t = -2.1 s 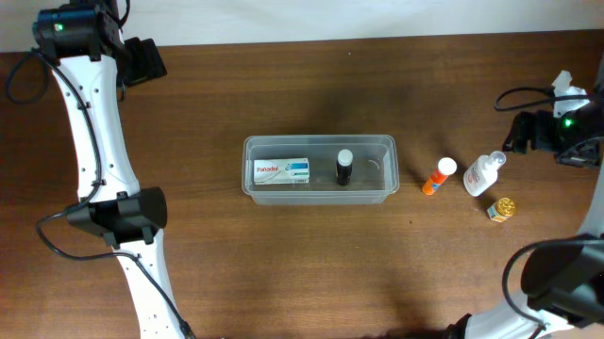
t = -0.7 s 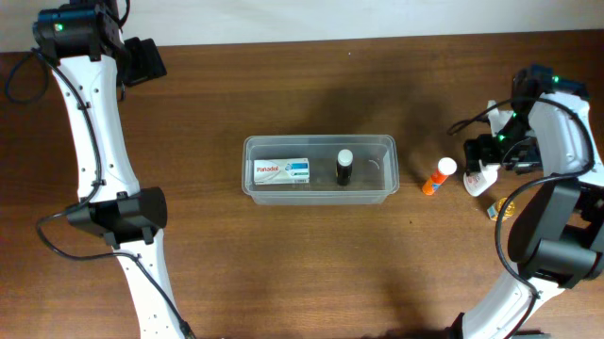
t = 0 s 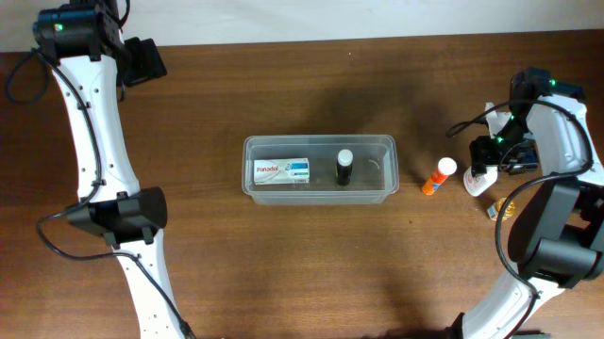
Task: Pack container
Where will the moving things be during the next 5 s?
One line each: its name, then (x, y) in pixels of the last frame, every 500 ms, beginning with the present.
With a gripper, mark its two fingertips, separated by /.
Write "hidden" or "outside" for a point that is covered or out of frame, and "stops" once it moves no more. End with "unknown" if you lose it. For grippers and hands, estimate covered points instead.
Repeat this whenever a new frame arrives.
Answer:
white plastic bottle: (483, 174) (483, 174) (484, 174) (484, 174) (484, 174) (484, 174) (484, 174) (485, 174) (486, 174) (492, 144) (500, 79)
robot's right gripper: (473, 174)/(502, 173) (480, 173)/(497, 172) (481, 172)/(497, 172) (493, 142)/(520, 143) (485, 144)/(523, 146) (472, 166)/(507, 167) (472, 169)/(501, 169) (475, 173)/(493, 173) (478, 172)/(490, 172) (494, 141)/(505, 141) (501, 74)/(515, 75)

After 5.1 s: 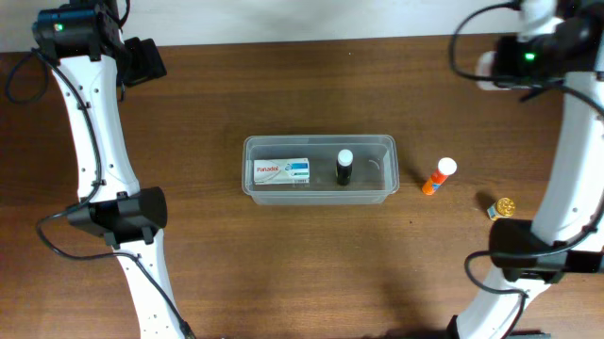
white plastic bottle: (501, 66) (432, 79) (406, 111) (392, 131) (377, 139) (376, 145) (376, 150) (375, 149) (374, 152) (374, 155) (374, 158)
robot's right gripper: (483, 71)/(496, 71) (408, 80)/(421, 78) (396, 121)/(407, 121) (373, 137)/(384, 136) (370, 139)/(381, 137) (368, 145)/(379, 144) (370, 148)/(380, 147) (369, 148)/(379, 147) (367, 154)/(378, 153) stops

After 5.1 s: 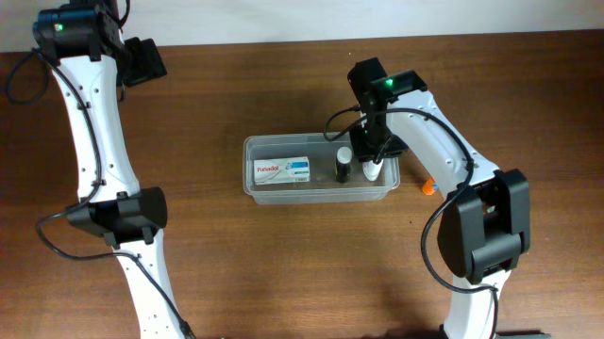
robot's right gripper: (365, 158)/(381, 156) (376, 130)/(399, 127) (419, 112)/(448, 113) (425, 138)/(457, 140) (451, 156)/(487, 161) (435, 157)/(480, 163) (423, 174)/(467, 179) (430, 171)/(457, 175) (430, 170)/(455, 173) (425, 170)/(447, 172) (429, 171)/(444, 173)

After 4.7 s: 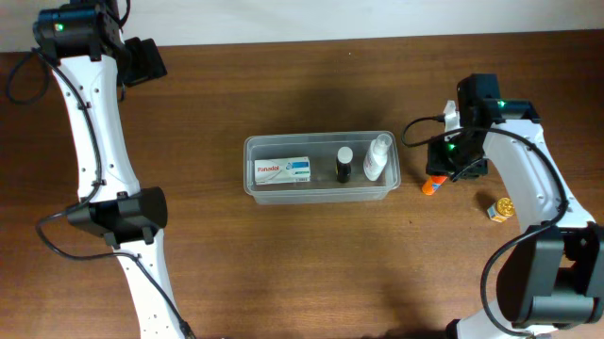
orange tube with white cap: (439, 176) (438, 176) (435, 175) (423, 168) (411, 161) (393, 159) (378, 162) (372, 165) (369, 168) (366, 173) (363, 179)
robot's right gripper: (427, 171)/(446, 172) (430, 172)/(444, 173) (434, 173)/(440, 174) (448, 166)/(455, 167) (421, 155)/(428, 155) (379, 159)/(385, 158) (371, 163)/(377, 162) (367, 163)/(373, 162) (363, 166)/(370, 164) (361, 170)/(367, 169) (361, 177)/(367, 176)

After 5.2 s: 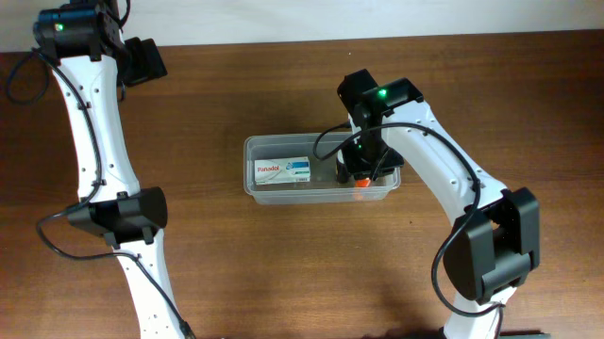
robot's right gripper: (358, 178)/(370, 175) (354, 178)/(374, 175) (351, 179)/(374, 175) (351, 157)/(379, 152) (441, 149)/(472, 157) (483, 160)/(514, 175) (512, 181)/(540, 200) (498, 192)/(524, 211) (488, 196)/(517, 218) (482, 199)/(512, 222) (484, 202)/(508, 220)

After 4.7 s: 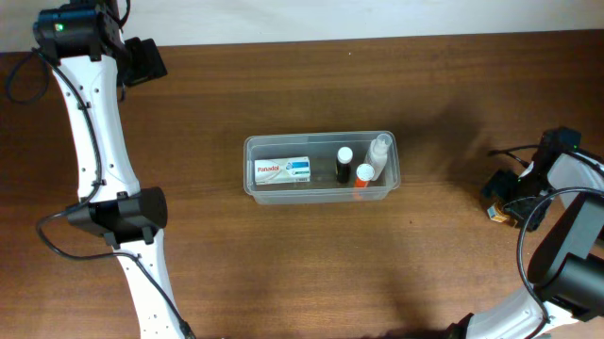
small jar with gold lid: (501, 209) (501, 209) (500, 209) (500, 209) (498, 210) (488, 186) (473, 146) hidden hidden hidden (315, 179)
robot's right gripper: (482, 200)/(511, 222) (487, 204)/(506, 218) (485, 205)/(501, 218) (486, 202)/(501, 215) (488, 203)/(500, 212) (496, 199)/(507, 208) (493, 138)/(507, 145) (374, 132)/(388, 131) (310, 161)/(323, 156) (302, 181)/(314, 175) (301, 183)/(313, 178)

